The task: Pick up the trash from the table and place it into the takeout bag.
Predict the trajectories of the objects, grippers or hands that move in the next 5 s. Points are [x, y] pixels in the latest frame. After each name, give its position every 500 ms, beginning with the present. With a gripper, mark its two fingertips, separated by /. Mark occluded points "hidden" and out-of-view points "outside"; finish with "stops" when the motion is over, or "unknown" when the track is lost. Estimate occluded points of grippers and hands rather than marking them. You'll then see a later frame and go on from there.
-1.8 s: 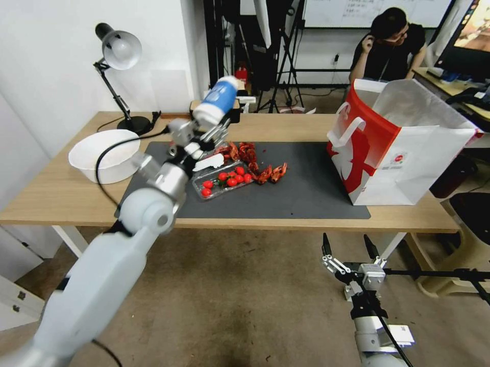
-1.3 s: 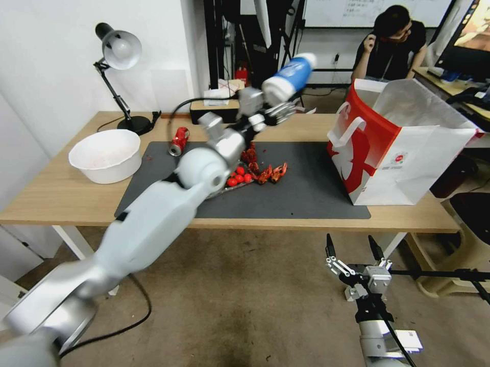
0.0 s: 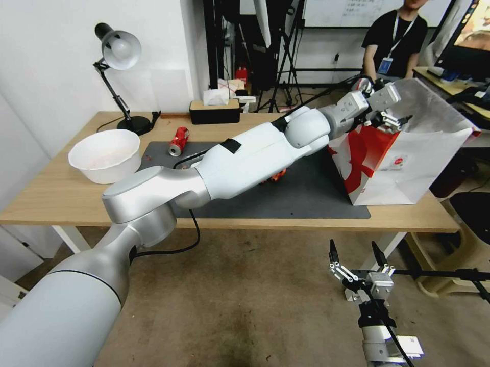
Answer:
robot's left gripper: [392, 81]/[413, 115] [369, 52]/[404, 76] [312, 74]/[349, 82] [239, 107]/[272, 112] [196, 133]/[230, 138] [142, 181]/[179, 177] [143, 196]/[180, 193] [147, 200]/[183, 196] [157, 178]/[191, 176] [174, 139]/[205, 139] [174, 134]/[201, 134]
robot's right gripper: [373, 241]/[333, 239] [370, 240]/[331, 238] [370, 239]/[331, 238] [372, 235]/[331, 234] [371, 234]/[330, 232] [369, 235]/[328, 234] [367, 237]/[326, 236] [364, 237]/[325, 236] [364, 238]/[325, 237] [366, 240]/[326, 238] [367, 244]/[328, 241]

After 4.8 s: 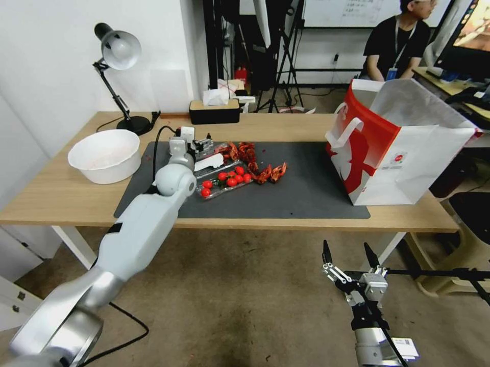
crushed red soda can: [179, 141] [179, 141] [179, 140] [179, 135] [199, 107] [257, 80] [322, 86] [387, 92] [389, 113] hidden hidden
robot's left gripper: [180, 133]/[209, 133] [165, 137]/[192, 135] [164, 149]/[189, 144] [166, 148]/[182, 145] [165, 142]/[179, 139] [235, 80]/[250, 87] [320, 63]/[334, 78] [364, 82]/[372, 101] [363, 77]/[371, 104] [326, 73]/[351, 100] [284, 83]/[318, 90]
robot's right gripper: [366, 243]/[327, 240] [369, 243]/[329, 240] [370, 244]/[330, 241] [369, 244]/[330, 241] [367, 244]/[328, 241] [369, 244]/[330, 241] [376, 247]/[335, 243] [376, 246]/[335, 242] [374, 245]/[334, 242] [372, 244]/[332, 241] [369, 243]/[330, 240]

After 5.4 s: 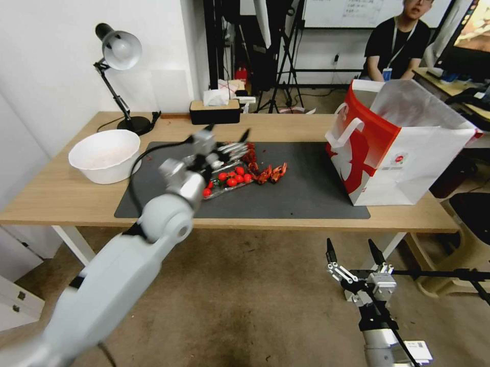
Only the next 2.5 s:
robot's left gripper: [228, 117]/[261, 123] [176, 179]/[209, 185] [162, 219]/[197, 224] [147, 228]/[183, 229] stops

